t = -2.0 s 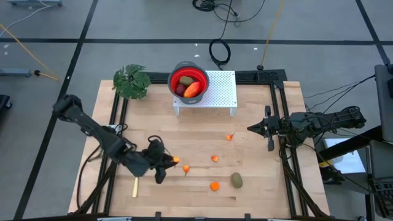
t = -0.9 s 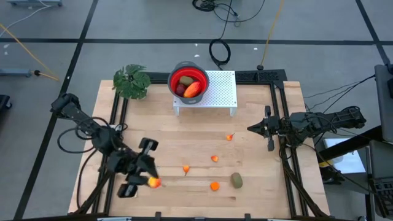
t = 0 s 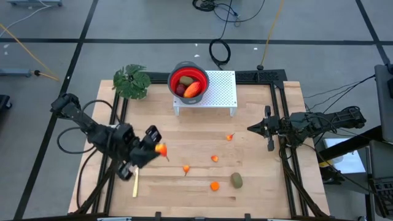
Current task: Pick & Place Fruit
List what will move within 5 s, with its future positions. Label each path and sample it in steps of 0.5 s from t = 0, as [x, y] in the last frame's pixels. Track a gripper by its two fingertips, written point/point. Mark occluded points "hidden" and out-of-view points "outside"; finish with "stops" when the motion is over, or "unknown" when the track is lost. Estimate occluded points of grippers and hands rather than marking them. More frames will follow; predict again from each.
orange-red cherry: [161, 149] [165, 131] [174, 116] [184, 102] [190, 88] [185, 83] [180, 77] [177, 76] [177, 78] stops
robot's left gripper: [164, 148]/[160, 153] [168, 130]/[165, 131] [187, 140]/[187, 141] [194, 114]/[195, 116] [190, 86]/[191, 89] [188, 78]/[190, 81] [179, 76]/[181, 78] [177, 76]/[179, 78] [177, 78]/[179, 80] [177, 73]/[182, 78] [177, 83]/[182, 89]

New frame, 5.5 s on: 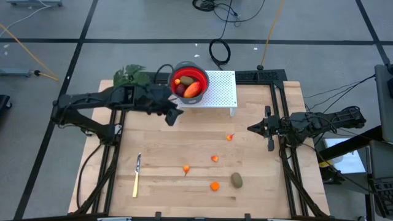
robot's left gripper: [179, 105]/[183, 111] [182, 128]/[187, 135] [186, 146]/[190, 154] [190, 150]/[192, 155] [181, 147]/[182, 151] [168, 139]/[168, 144] [159, 138]/[159, 142] [156, 139]/[156, 143] [157, 138]/[156, 142] stops
robot's right gripper: [247, 129]/[247, 129] [247, 129]/[247, 129] [247, 129]/[247, 129] [246, 135]/[246, 134] [236, 145]/[236, 145] [227, 150]/[227, 150] [225, 144]/[225, 144] [226, 146]/[225, 142] [230, 143]/[228, 135] stops

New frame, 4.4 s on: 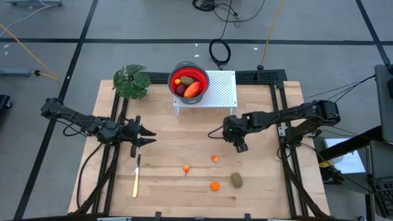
orange-red cherry: hidden hidden hidden hidden [222, 134] [211, 131] [204, 127] [203, 124] [204, 125] [209, 122] [212, 122]
robot's left gripper: [157, 135]/[156, 140] [157, 135]/[156, 140] [157, 135]/[156, 140] [157, 135]/[156, 140] [157, 135]/[157, 139] [157, 133]/[156, 137] [159, 134]/[158, 138] [170, 134]/[169, 138] [192, 132]/[192, 140] [205, 128]/[207, 138] [206, 120]/[211, 130]
robot's right gripper: [230, 142]/[227, 135] [231, 142]/[229, 135] [229, 140]/[228, 133] [229, 138]/[228, 134] [225, 136]/[225, 133] [211, 133]/[210, 130] [203, 130]/[203, 126] [203, 124]/[204, 121] [205, 126]/[205, 122] [211, 123]/[211, 120] [213, 122]/[214, 119]

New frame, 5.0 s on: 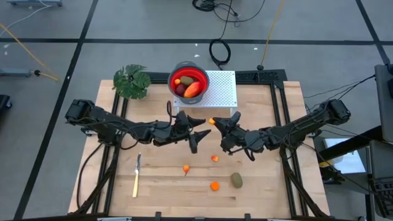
orange-red cherry: [212, 122] [211, 121] [211, 119] [211, 118] [211, 118] [211, 118] [211, 118] [203, 105] [198, 89] [193, 79] [190, 74]
robot's left gripper: [206, 120]/[211, 130] [206, 117]/[211, 126] [206, 115]/[211, 124] [211, 113]/[217, 123] [211, 114]/[217, 122] [213, 117]/[215, 121] [212, 116]/[214, 120] [203, 102]/[206, 105] [198, 86]/[201, 89] [195, 75]/[199, 78] [191, 71]/[195, 74]
robot's right gripper: [213, 122]/[214, 119] [212, 122]/[213, 119] [212, 119]/[212, 117] [212, 118]/[212, 116] [212, 118]/[212, 116] [212, 119]/[212, 116] [215, 116]/[217, 110] [221, 116]/[223, 111] [230, 124]/[230, 124] [236, 132]/[236, 132] [244, 130]/[244, 130]

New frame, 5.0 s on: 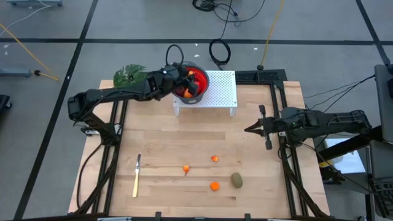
robot's left gripper: [191, 71]/[195, 74] [191, 73]/[194, 75] [194, 77]/[197, 79] [193, 78]/[196, 81] [193, 79]/[197, 81] [193, 67]/[199, 71] [202, 84]/[206, 89] [202, 133]/[204, 137] [201, 162]/[201, 164] [190, 170]/[191, 170] [186, 174]/[187, 175]

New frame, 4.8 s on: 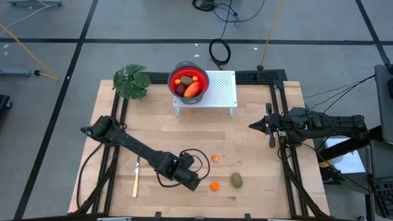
orange-red cherry: hidden hidden hidden hidden hidden hidden hidden hidden [202, 167] [199, 173] [197, 178]
robot's left gripper: [188, 175]/[188, 175] [184, 171]/[189, 174] [181, 169]/[190, 174] [182, 165]/[191, 169] [179, 166]/[187, 170] [181, 166]/[185, 168] [183, 164]/[187, 168] [198, 160]/[199, 166] [207, 169]/[204, 176] [187, 195]/[180, 201] [202, 177]/[197, 185]

